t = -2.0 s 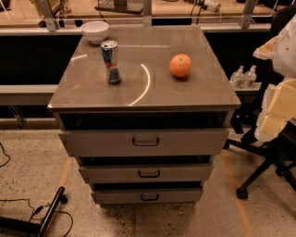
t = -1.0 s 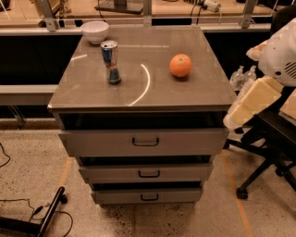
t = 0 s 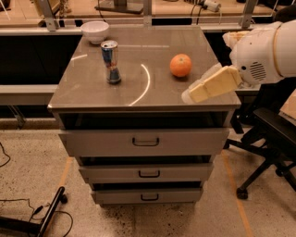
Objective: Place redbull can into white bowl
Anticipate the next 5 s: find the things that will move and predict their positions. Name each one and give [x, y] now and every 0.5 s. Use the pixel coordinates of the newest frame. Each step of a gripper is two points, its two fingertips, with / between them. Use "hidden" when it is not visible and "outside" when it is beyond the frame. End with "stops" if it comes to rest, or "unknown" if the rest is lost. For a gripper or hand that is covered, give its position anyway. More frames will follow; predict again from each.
robot gripper: [185, 98]/[224, 37] [166, 93]/[206, 36] [148, 88]/[188, 34] [127, 87]/[170, 37] [107, 86]/[153, 41] [99, 80]/[146, 41] [96, 78]/[143, 40] [92, 73]/[137, 38] [87, 70]/[131, 38] [83, 67]/[121, 40] [86, 62]/[111, 43]

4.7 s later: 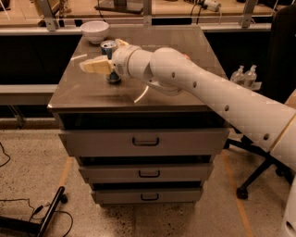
Red Bull can: [111, 62] [107, 63] [106, 63] [105, 61] [101, 45] [83, 36] [73, 25] [71, 14] [72, 13] [69, 16] [68, 20]
robot gripper: [82, 66]/[117, 41] [88, 59]/[108, 45] [91, 56]/[105, 46] [91, 52]/[104, 44] [87, 36]/[101, 27] [69, 25]/[82, 17] [57, 13]/[70, 7] [55, 2]/[67, 0] [56, 0]/[68, 0] [53, 3]/[65, 0] [52, 8]/[64, 3]

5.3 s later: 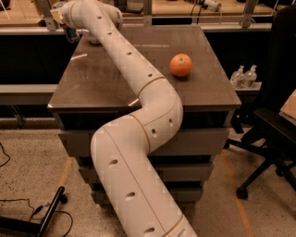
Red Bull can: [67, 22] [70, 24] [70, 25] [74, 25] [78, 25] [82, 25] [87, 22] [89, 19] [89, 17] [88, 16] [86, 15]
robot gripper: [52, 12]/[64, 5] [55, 14]/[68, 8] [55, 16]/[68, 8] [60, 16]/[73, 9] [65, 16]/[78, 10] [71, 15]/[83, 9] [76, 13]/[88, 7] [78, 9]/[90, 4] [78, 6]/[90, 1] [76, 5]/[89, 0] [74, 3]/[86, 0]

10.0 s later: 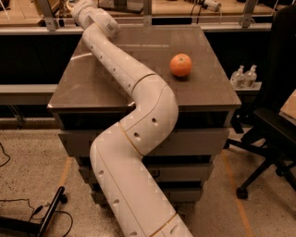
Red Bull can: [83, 18] [83, 18] [84, 18] [86, 18] [87, 18] [89, 18] [89, 18] [88, 17] [85, 17] stops
robot gripper: [68, 4]/[81, 0] [68, 4]/[82, 0] [70, 5]/[83, 0] [72, 4]/[86, 0] [74, 4]/[88, 0] [76, 3]/[89, 0] [76, 3]/[90, 0] [74, 3]/[88, 0] [72, 2]/[85, 0] stops

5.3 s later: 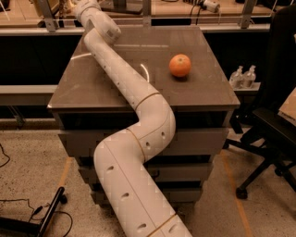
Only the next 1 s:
Red Bull can: [84, 17] [88, 37] [92, 58]
robot gripper: [70, 1]/[83, 0] [63, 7]/[91, 0] [56, 13]/[99, 0]

